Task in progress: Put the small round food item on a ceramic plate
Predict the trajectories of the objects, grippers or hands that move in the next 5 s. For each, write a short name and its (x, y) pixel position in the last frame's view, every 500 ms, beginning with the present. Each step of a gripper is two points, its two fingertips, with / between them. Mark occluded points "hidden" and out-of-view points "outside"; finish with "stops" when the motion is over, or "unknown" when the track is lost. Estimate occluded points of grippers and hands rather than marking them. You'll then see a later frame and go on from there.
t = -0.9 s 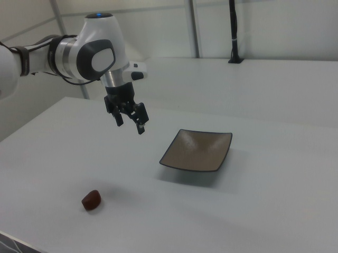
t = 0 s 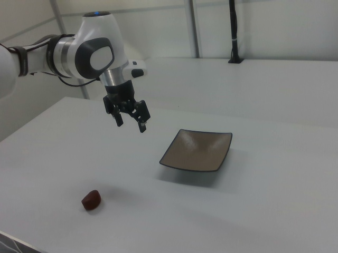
small dark red food item: (91, 200) (91, 200) (91, 200) (91, 200) (91, 200) (91, 200) (104, 178) (116, 156) (136, 141) (166, 133) (182, 138)
gripper: (144, 131)/(123, 126) (140, 138)/(118, 133) (120, 159)/(97, 155) (112, 182)/(89, 179) (106, 193)/(83, 190) (104, 201)/(81, 198) (97, 202)/(90, 201) (114, 167)/(107, 166) (147, 134)/(141, 133) (175, 131)/(168, 131) (190, 131)/(172, 131)

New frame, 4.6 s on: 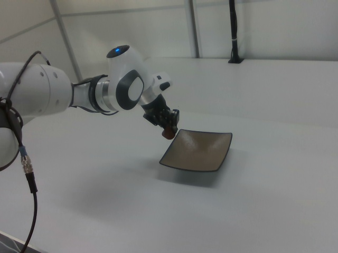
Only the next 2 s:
small dark red food item: (170, 132) (183, 139) (197, 145) (210, 152) (210, 152)
gripper: (177, 131)/(170, 131) (190, 130)/(171, 131) (185, 131)/(166, 128) (156, 137)/(137, 134) (136, 136)/(116, 131)

